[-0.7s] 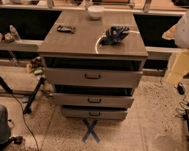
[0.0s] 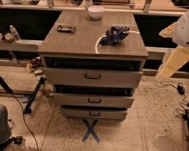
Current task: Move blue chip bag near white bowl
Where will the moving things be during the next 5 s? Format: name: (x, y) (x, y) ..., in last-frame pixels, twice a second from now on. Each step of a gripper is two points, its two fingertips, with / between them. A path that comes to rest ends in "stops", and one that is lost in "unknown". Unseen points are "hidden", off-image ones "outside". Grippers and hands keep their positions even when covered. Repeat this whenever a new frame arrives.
blue chip bag: (114, 35) (114, 35) (114, 35) (114, 35) (114, 35) (114, 35) (114, 35) (114, 35) (111, 36) (108, 34) (109, 32)
robot gripper with yellow fingers: (158, 79)/(159, 34) (145, 69)/(153, 32) (132, 60)/(146, 30) (130, 57)/(146, 28) (126, 49)/(145, 23) (121, 42)/(143, 20) (117, 41)/(137, 22) (113, 40)/(131, 23) (112, 36)/(123, 24) (111, 31)/(116, 25) (112, 28)/(116, 24)

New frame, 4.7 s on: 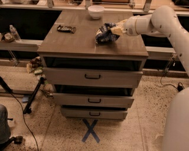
blue chip bag: (108, 33) (110, 31) (112, 29) (113, 27) (111, 23) (109, 19) (109, 18) stops
robot gripper with yellow fingers: (111, 29)/(115, 24) (113, 27)/(116, 23) (114, 25)/(117, 22) (115, 23)/(118, 21) (114, 20)/(116, 18) (112, 17)/(115, 15) (109, 17)/(117, 12) (104, 18)/(121, 9) (100, 20)/(124, 6) (110, 16)/(137, 3) (123, 8)/(150, 0)

